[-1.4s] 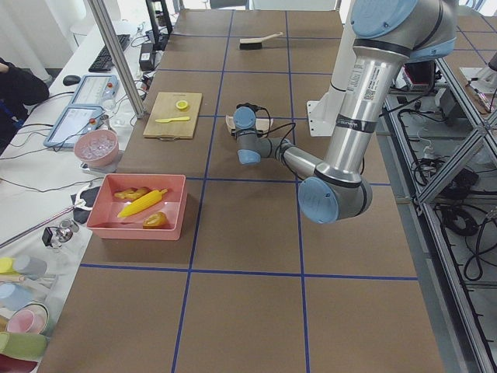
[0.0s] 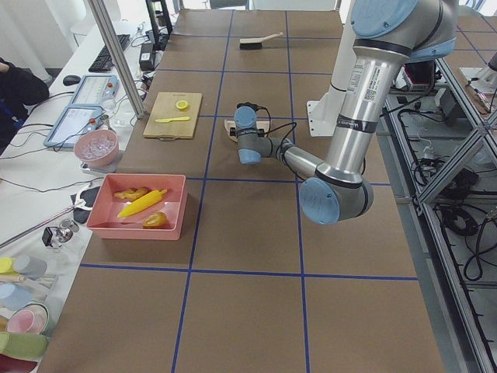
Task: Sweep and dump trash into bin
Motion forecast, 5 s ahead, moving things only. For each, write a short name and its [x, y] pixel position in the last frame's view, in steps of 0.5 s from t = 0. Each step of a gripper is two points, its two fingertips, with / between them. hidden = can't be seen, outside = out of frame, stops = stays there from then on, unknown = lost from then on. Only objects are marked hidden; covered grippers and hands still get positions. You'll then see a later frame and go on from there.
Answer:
robot's left gripper: [238, 135]/[257, 136] [237, 129]/[256, 130] [216, 128]/[236, 129] [193, 132]/[214, 131] [188, 153]/[208, 145] [192, 179]/[208, 161] [207, 228]/[217, 202] [228, 259]/[234, 231] [236, 279]/[240, 249] stops
robot's right gripper: outside outside outside outside outside outside outside outside outside [261, 3]/outside [260, 6]/outside

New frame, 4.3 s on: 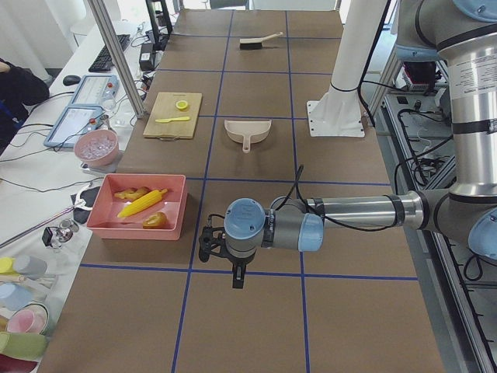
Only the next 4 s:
robot's left gripper: [240, 279]/[243, 250] [240, 277]/[242, 248] [240, 278]/[245, 249] [247, 292]/[251, 263] stops

